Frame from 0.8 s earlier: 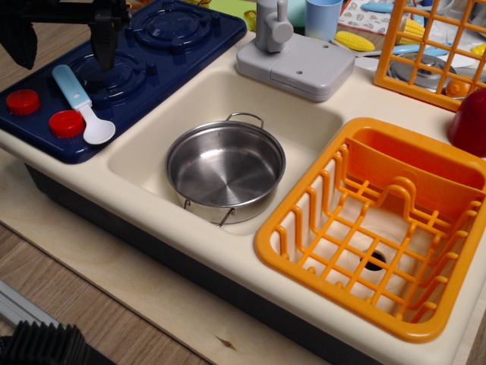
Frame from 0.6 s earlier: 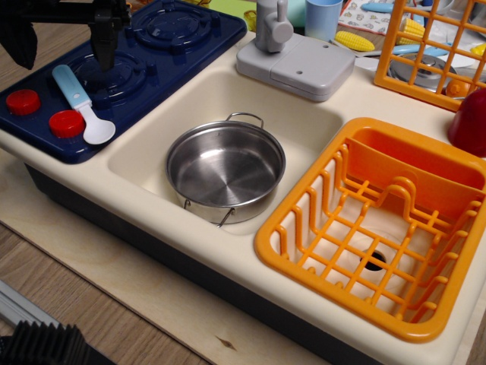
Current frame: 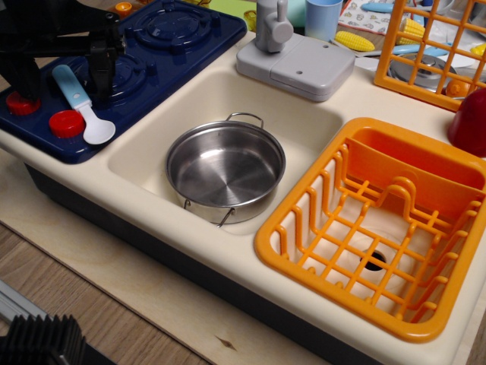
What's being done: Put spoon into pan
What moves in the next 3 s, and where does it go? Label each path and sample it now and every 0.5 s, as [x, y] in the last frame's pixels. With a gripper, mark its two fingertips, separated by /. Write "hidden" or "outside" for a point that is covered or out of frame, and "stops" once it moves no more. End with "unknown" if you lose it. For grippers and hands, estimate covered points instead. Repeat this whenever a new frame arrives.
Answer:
white spoon with light blue handle: [83, 104] [71, 111] [82, 114] [83, 104] [107, 110] [165, 140] [223, 170]
black robot gripper: [32, 100]/[103, 101] [61, 101]/[110, 102] [86, 101]/[106, 102] [87, 92]/[106, 92] [106, 91]/[126, 92] [150, 104]/[177, 104] [194, 116]/[227, 116]

